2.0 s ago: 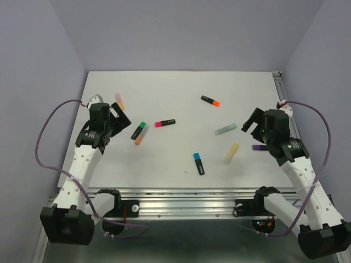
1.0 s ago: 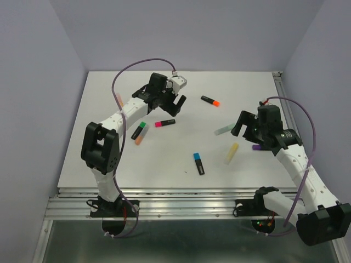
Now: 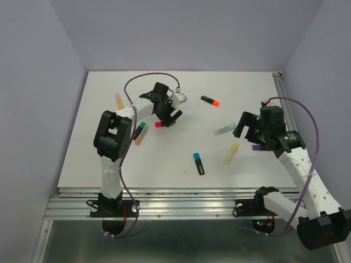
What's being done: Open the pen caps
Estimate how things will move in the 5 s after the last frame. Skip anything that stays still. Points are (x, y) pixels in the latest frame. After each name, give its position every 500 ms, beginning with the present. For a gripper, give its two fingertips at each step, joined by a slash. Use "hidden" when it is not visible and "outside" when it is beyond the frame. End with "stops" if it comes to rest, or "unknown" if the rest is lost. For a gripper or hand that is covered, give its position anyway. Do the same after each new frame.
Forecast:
black highlighter with pink tip: (165, 123) (167, 119) (169, 115) (170, 99) (179, 122) (178, 125) (178, 125) (178, 126) (179, 127) (175, 123) (157, 112)
pink cap: (158, 124) (160, 121) (162, 118) (170, 106) (183, 129) (183, 131) (183, 132) (183, 133) (184, 133) (180, 130) (164, 116)
robot's left gripper: (164, 114)/(173, 125) (167, 120)/(172, 126) (170, 116)/(173, 120) (164, 88)/(169, 86) (172, 126)/(177, 121) (174, 127)/(177, 122) (175, 127)/(178, 122) (174, 127)/(178, 122) (176, 126)/(179, 122) (178, 126)/(181, 122) (153, 111)/(156, 106)
robot's right gripper: (234, 131)/(253, 137) (235, 131)/(254, 137) (239, 129)/(257, 135) (219, 128)/(231, 130) (185, 146)/(195, 141) (178, 139)/(186, 136) (177, 139)/(183, 137) (179, 140)/(181, 139) (180, 140)/(181, 139) (181, 141)/(183, 140) (192, 150)/(192, 150)

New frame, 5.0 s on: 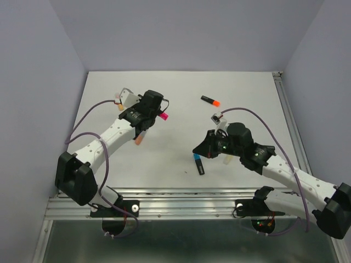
black highlighter with pink tip: (157, 112) (162, 117) (178, 126) (179, 127) (180, 129) (184, 152) (184, 148) (173, 135) (168, 131) (170, 130) (172, 129)
pink cap: (164, 116) (167, 122) (182, 133) (183, 133) hidden (191, 162) (190, 154) (179, 141) (174, 137) (175, 136) (176, 136)
robot's left gripper: (153, 111)/(156, 106) (157, 113)/(160, 109) (174, 123)/(178, 119) (177, 125)/(181, 122) (177, 127)/(181, 123) (152, 105)/(152, 105) (148, 110)/(158, 102) (168, 127)/(179, 122) (173, 126)/(178, 123) (175, 126)/(177, 125) (176, 123)/(178, 122)
robot's right gripper: (192, 150)/(192, 150) (186, 153)/(194, 150) (176, 144)/(186, 139) (177, 141)/(182, 138) (179, 141)/(181, 140) (185, 164)/(186, 163) (186, 161)/(188, 160) (171, 145)/(173, 145) (167, 142)/(168, 142) (167, 140)/(168, 140) (168, 143)/(168, 142)

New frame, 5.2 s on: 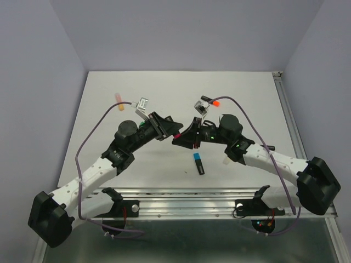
black highlighter with pink tip: (173, 128) (163, 124) (153, 119) (140, 119) (120, 126) (111, 132) (110, 135) (110, 135) hidden (110, 135) (110, 135)
pink cap: (177, 136) (182, 144) (188, 152) (191, 157) hidden hidden (258, 133) (258, 133) hidden (258, 133) (258, 133)
robot's left gripper: (180, 124)/(182, 124) (181, 126)/(183, 125) (150, 108)/(152, 106) (146, 108)/(148, 107) (113, 123)/(115, 122) (109, 130)/(111, 129) (107, 133)/(116, 128) (114, 126)/(129, 116) (139, 134)/(154, 127) (139, 135)/(154, 127) (146, 136)/(160, 130)
robot's right gripper: (171, 144)/(171, 142) (174, 145)/(175, 144) (187, 172)/(189, 172) (196, 145)/(199, 145) (248, 132)/(251, 134) (258, 129)/(261, 131) (256, 129)/(262, 134) (251, 116)/(266, 127) (203, 147)/(220, 145) (194, 167)/(208, 162) (193, 164)/(198, 162)

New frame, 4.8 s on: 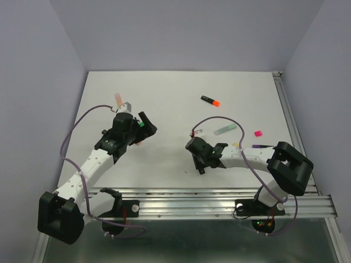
black highlighter with blue tip: (199, 164) (187, 159) (182, 157) (182, 154) (181, 152) (181, 150) (183, 155) (187, 178) hidden (248, 133) (249, 133)
blue cap: hidden (182, 151) (178, 149) (178, 146) (177, 144) (177, 143) (169, 136) (139, 114) (127, 128) (122, 134) (120, 136)
robot's left gripper: (141, 135)/(156, 128) (165, 142)/(177, 139) (174, 144)/(183, 140) (177, 142)/(180, 140) (177, 140)/(179, 139) (178, 137)/(180, 136) (178, 133)/(179, 132) (138, 111)/(140, 110) (123, 129)/(125, 127) (118, 133)/(121, 131) (116, 134)/(125, 127)
robot's right gripper: (196, 163)/(200, 162) (183, 159)/(187, 157) (178, 157)/(182, 154) (176, 153)/(180, 150) (176, 151)/(180, 148) (171, 150)/(179, 146) (172, 150)/(177, 148) (179, 184)/(182, 180) (209, 140)/(214, 140) (244, 132)/(249, 135) (248, 132)/(252, 134)

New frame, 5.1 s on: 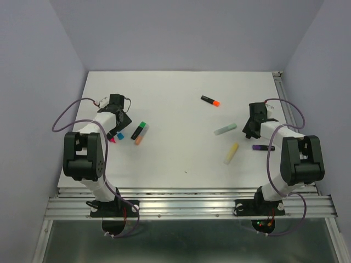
pastel yellow highlighter: (231, 153) (231, 153) (231, 153) (231, 153) (231, 153) (231, 153) (227, 153) (213, 148) (207, 143) (205, 140) (202, 135)
pastel yellow cap: (235, 146) (235, 146) (235, 146) (235, 146) (235, 146) (235, 146) (230, 145) (214, 140) (209, 136) (207, 132) (204, 127)
robot's left gripper: (116, 133)/(126, 125) (115, 125)/(129, 114) (114, 127)/(128, 116) (116, 136)/(129, 124) (117, 136)/(130, 124) (118, 136)/(131, 125) (129, 135)/(142, 125) (186, 145)/(199, 146) (199, 144)/(212, 146) (207, 144)/(210, 145) (206, 140)/(208, 140)
robot's right gripper: (247, 132)/(252, 134) (244, 130)/(252, 134) (237, 121)/(252, 129) (226, 135)/(243, 143) (229, 142)/(240, 148) (231, 143)/(238, 148) (230, 145)/(234, 147) (208, 138)/(212, 140) (205, 132)/(208, 134) (204, 127)/(207, 130) (204, 122)/(207, 125)

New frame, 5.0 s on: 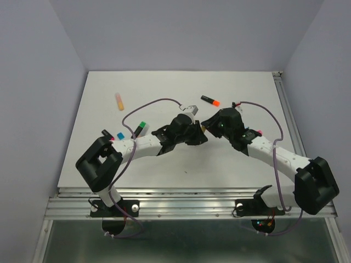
pastel yellow highlighter: (202, 135) (196, 157) (168, 145) (145, 135) hidden hidden hidden hidden hidden hidden hidden
pastel yellow cap: (204, 127) (222, 108) (238, 126) (248, 135) (249, 138) (250, 142) (250, 145) stops
robot's left gripper: (206, 140)/(208, 140) (201, 158)/(204, 158) (165, 139)/(167, 139) (140, 133)/(142, 132) (138, 135)/(141, 133) (135, 136)/(137, 134) (128, 133)/(130, 131) (116, 136)/(118, 134) (100, 135)/(101, 133) (100, 138)/(104, 133) (101, 137)/(107, 130)
robot's right gripper: (204, 122)/(207, 125) (224, 101)/(227, 104) (245, 122)/(248, 125) (249, 130)/(253, 133) (252, 132)/(256, 134) (252, 135)/(255, 137) (251, 139)/(257, 144) (246, 132)/(261, 142) (243, 131)/(258, 142) (240, 131)/(255, 141) (240, 128)/(255, 139)

